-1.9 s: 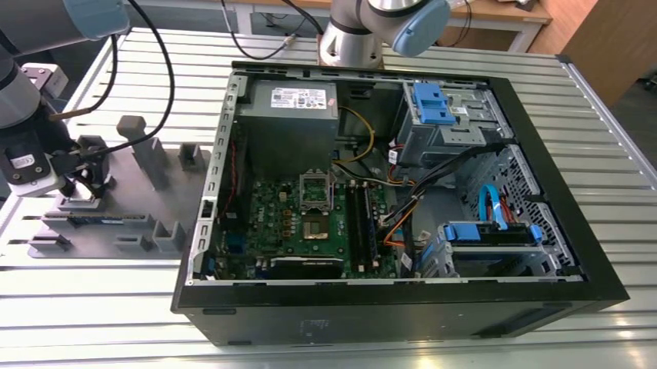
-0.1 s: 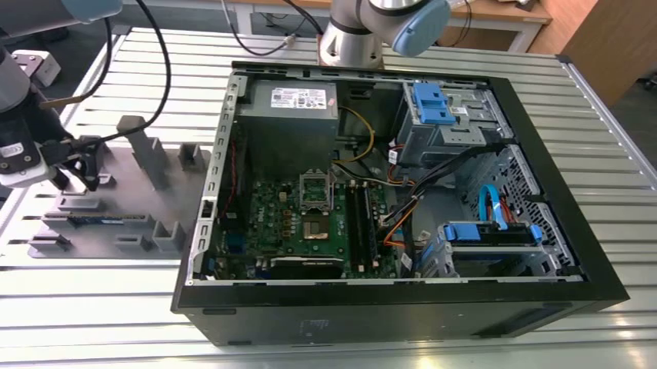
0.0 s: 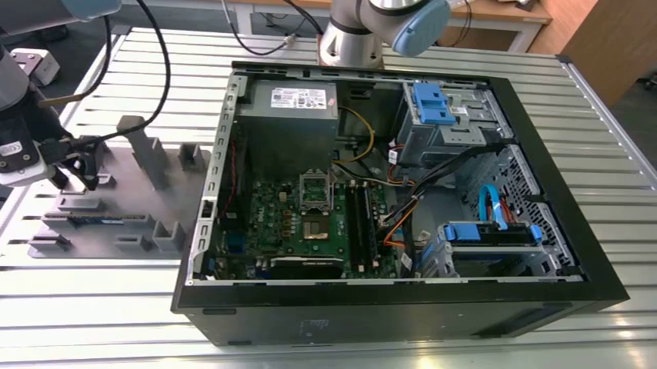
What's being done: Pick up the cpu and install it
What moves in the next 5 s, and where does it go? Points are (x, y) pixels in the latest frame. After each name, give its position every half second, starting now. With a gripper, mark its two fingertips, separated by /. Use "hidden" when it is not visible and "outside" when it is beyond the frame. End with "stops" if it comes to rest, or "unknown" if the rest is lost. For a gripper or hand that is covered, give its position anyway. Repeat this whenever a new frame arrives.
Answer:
silver square CPU: (74, 184) (71, 182) (68, 179) (66, 176) (63, 174) (61, 172) (59, 170) (58, 168) (56, 167) stops
gripper: (104, 201)/(79, 201) (101, 198)/(76, 198) (99, 195)/(73, 195) (97, 193)/(71, 193) (95, 190)/(69, 190) (92, 188)/(66, 187) (89, 184)/(63, 184) stops

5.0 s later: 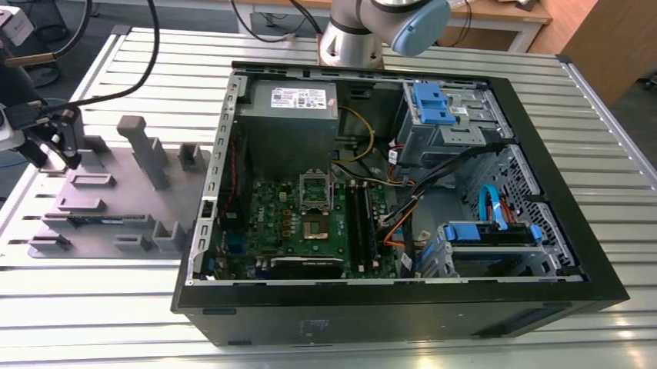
silver square CPU: (53, 163) (50, 159) (47, 156) (46, 155) (45, 154) (44, 153) (43, 152) (42, 151) stops
gripper: (86, 181)/(59, 181) (83, 177)/(56, 177) (80, 173)/(52, 173) (79, 172)/(51, 172) (79, 172)/(50, 172) (77, 170)/(49, 170) (77, 170)/(49, 170) (76, 169)/(48, 169) stops

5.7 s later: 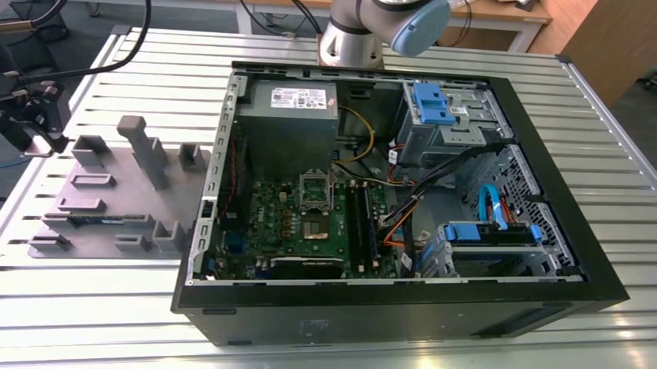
silver square CPU: (39, 148) (38, 146) (37, 146) (37, 145) (35, 143) (32, 139) (25, 132) (18, 125) (11, 118) (6, 110) (2, 103)
gripper: (73, 165)/(44, 165) (72, 164)/(43, 164) (72, 164)/(43, 163) (72, 164)/(43, 163) (71, 163)/(42, 162) (68, 159)/(38, 158) (63, 153)/(32, 152) (57, 146)/(25, 145) (51, 139)/(19, 138) (45, 132)/(12, 131) (40, 126)/(6, 125)

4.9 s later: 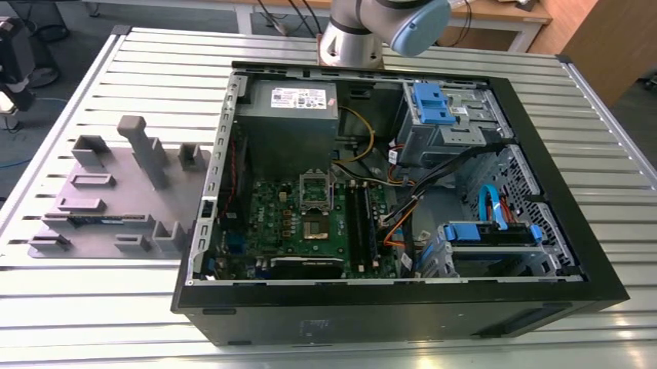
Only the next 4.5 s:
silver square CPU: (2, 105) (1, 97) hidden hidden hidden hidden (0, 88) stops
gripper: (41, 127)/(8, 126) (35, 120)/(1, 119) (30, 114)/outside (27, 111)/outside (27, 111)/outside (29, 111)/outside (33, 111)/outside (37, 111)/(3, 110) stops

